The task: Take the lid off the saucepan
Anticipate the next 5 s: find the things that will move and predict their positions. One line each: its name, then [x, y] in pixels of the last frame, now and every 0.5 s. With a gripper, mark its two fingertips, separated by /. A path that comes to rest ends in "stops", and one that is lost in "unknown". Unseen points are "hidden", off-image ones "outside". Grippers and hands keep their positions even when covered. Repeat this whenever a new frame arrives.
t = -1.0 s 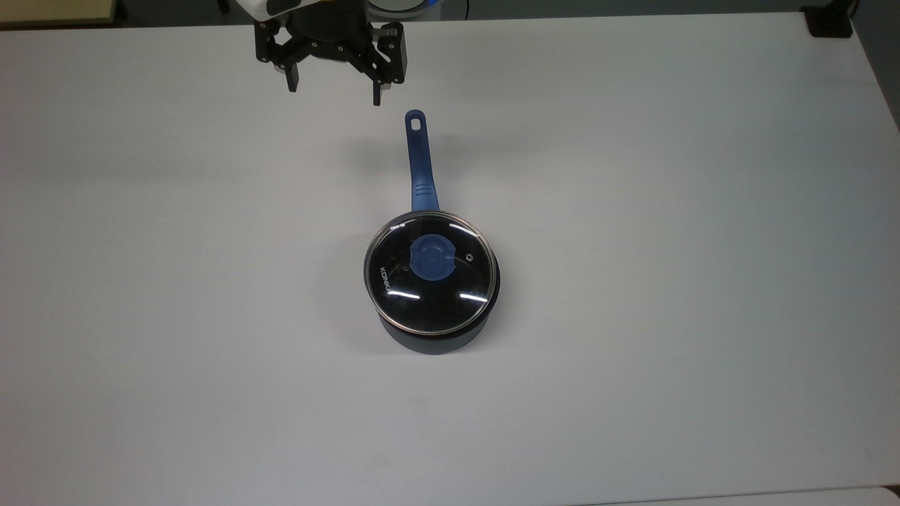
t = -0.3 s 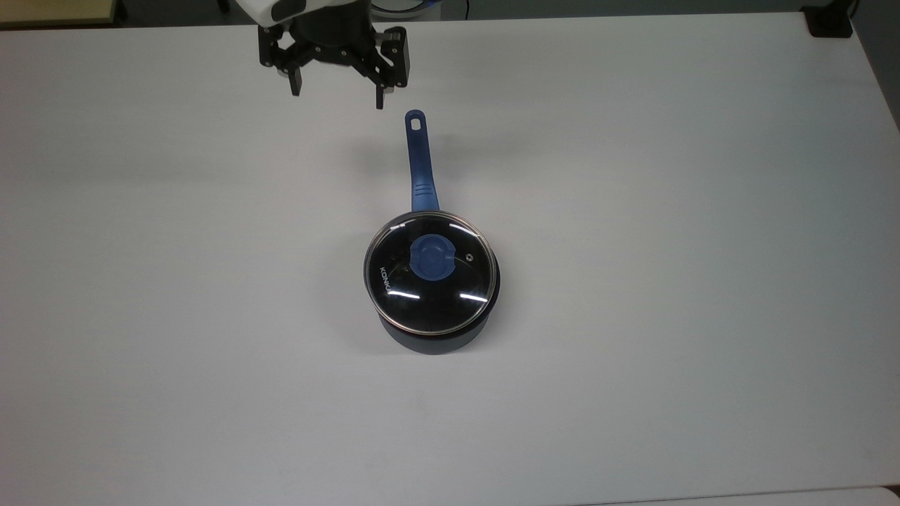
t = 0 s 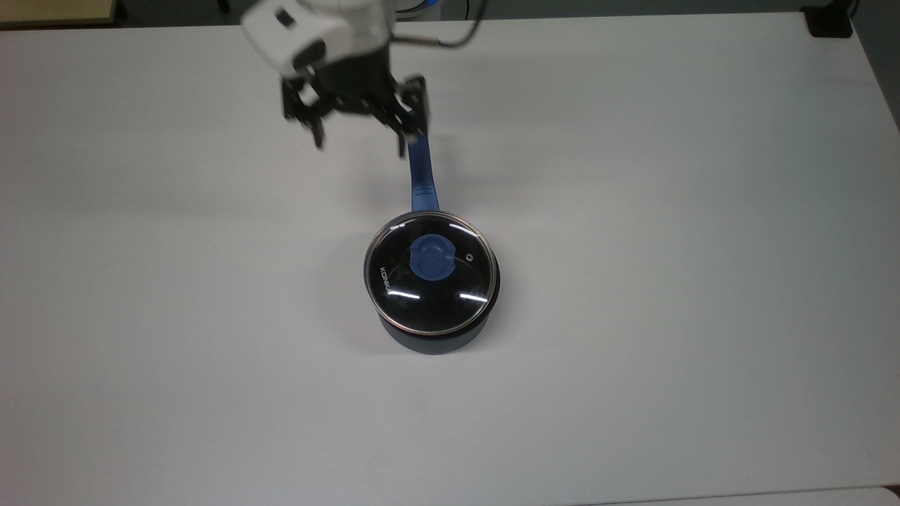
glass lid with blue knob: [430, 271] [430, 271] [430, 271] [428, 271] [425, 271] [422, 271] [422, 271] [418, 271] [388, 259] [335, 231] [315, 191]
black robot gripper: [319, 146]/[401, 155] [381, 219]/[460, 223] [389, 256]/[466, 259] [392, 262]/[459, 263] [395, 264]/[458, 264] [391, 263]/[463, 263] [393, 264]/[455, 263] [396, 264]/[448, 263] [367, 251]/[418, 249] [312, 224]/[363, 222] [293, 187]/[341, 184]

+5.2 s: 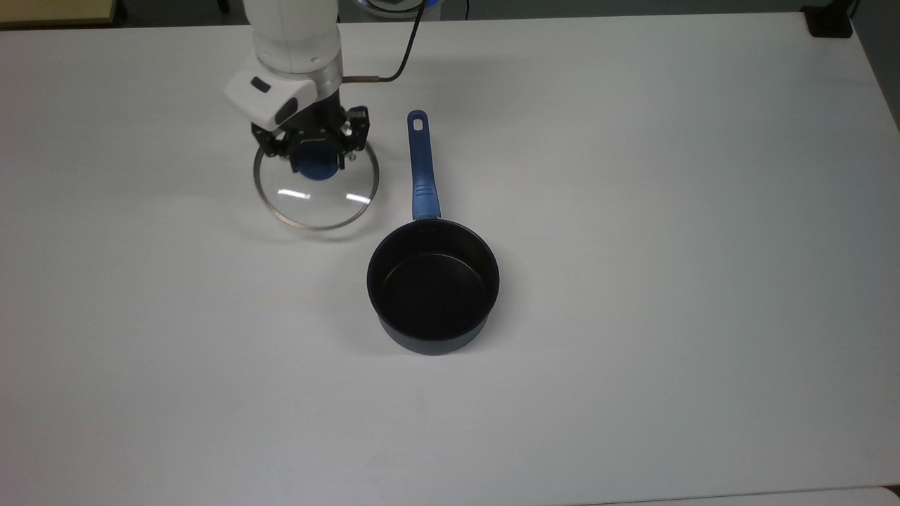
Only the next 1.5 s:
glass lid with blue knob: [316, 174] [332, 167] [336, 175] [336, 177]
black robot gripper: [295, 171]/[342, 169] [312, 161]/[356, 158] [311, 169]/[358, 167] [288, 134]/[357, 135]

